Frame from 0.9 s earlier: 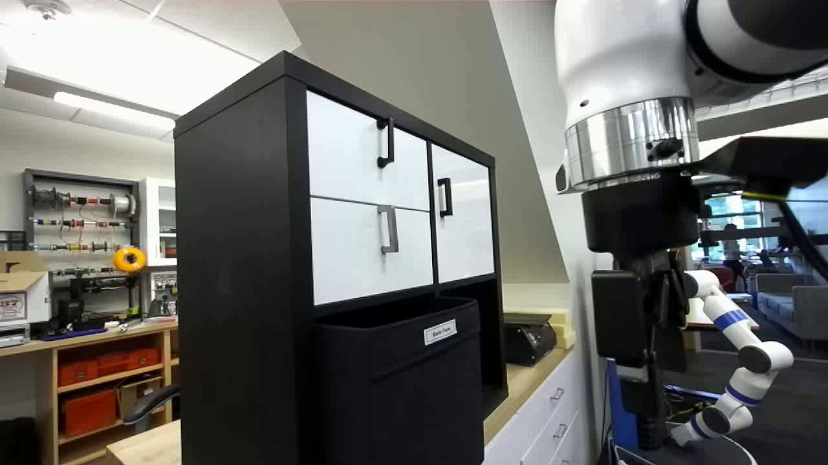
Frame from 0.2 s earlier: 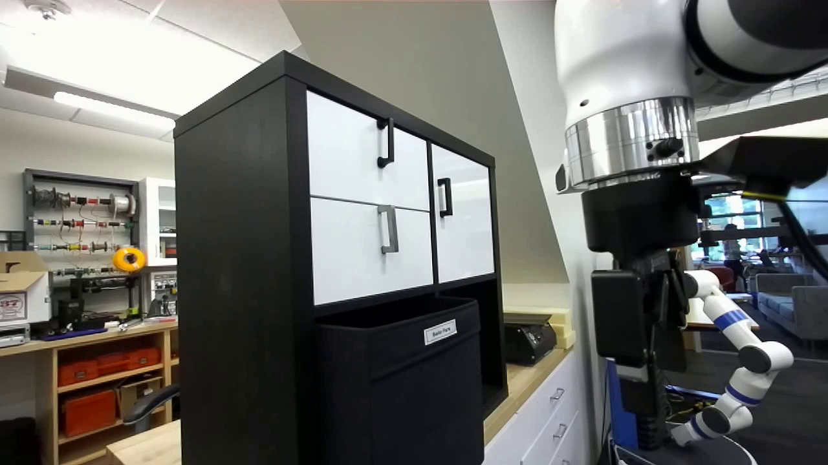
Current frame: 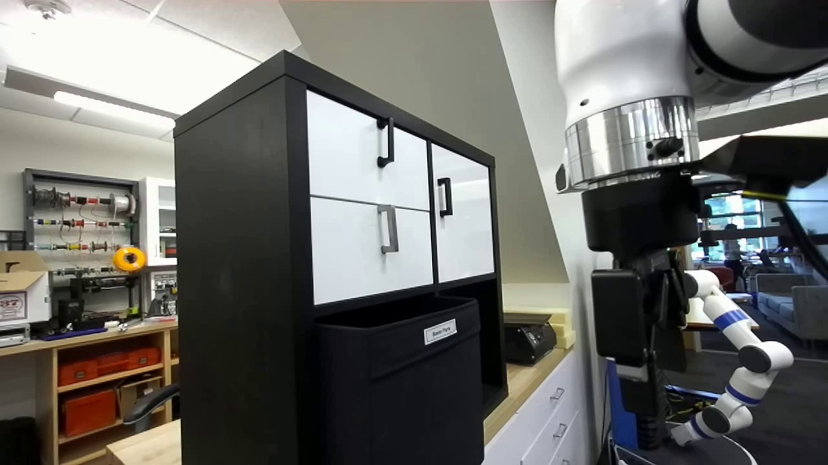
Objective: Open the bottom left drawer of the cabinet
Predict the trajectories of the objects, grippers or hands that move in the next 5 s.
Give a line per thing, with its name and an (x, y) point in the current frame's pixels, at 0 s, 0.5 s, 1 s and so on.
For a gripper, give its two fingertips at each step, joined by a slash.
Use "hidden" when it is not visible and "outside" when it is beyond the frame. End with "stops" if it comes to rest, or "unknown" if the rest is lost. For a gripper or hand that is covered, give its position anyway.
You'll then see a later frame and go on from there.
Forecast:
gripper: (668, 370)/(640, 412) (656, 366)/(627, 403) (600, 349)/(562, 372) (552, 307)/(516, 322) (508, 270)/(473, 277) (470, 259)/(435, 264) (468, 262)/(434, 267) (468, 262)/(434, 268) (458, 246)/(426, 251) (439, 230)/(407, 231) (419, 232)/(387, 232)

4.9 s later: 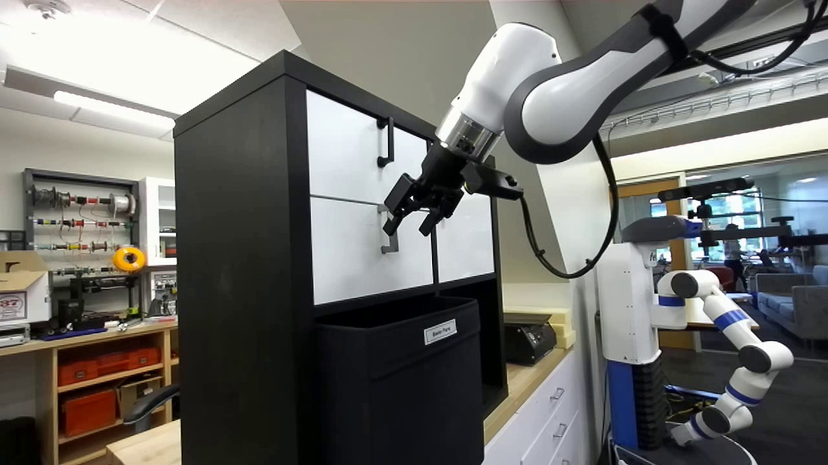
white drawer with silver handle: (373, 249) (373, 249) (373, 249) (373, 249) (373, 249) (376, 249) (383, 248) (393, 247) (404, 247) (413, 247) (419, 247)
gripper: (421, 233)/(389, 233) (413, 222)/(382, 224) (397, 237)/(380, 239) (391, 242)/(386, 242) (391, 242)/(386, 242) (395, 241)/(390, 242) (408, 239)/(403, 240) (428, 238)/(423, 238) (449, 237)/(444, 237) (467, 236)/(463, 236) (481, 236)/(477, 236)

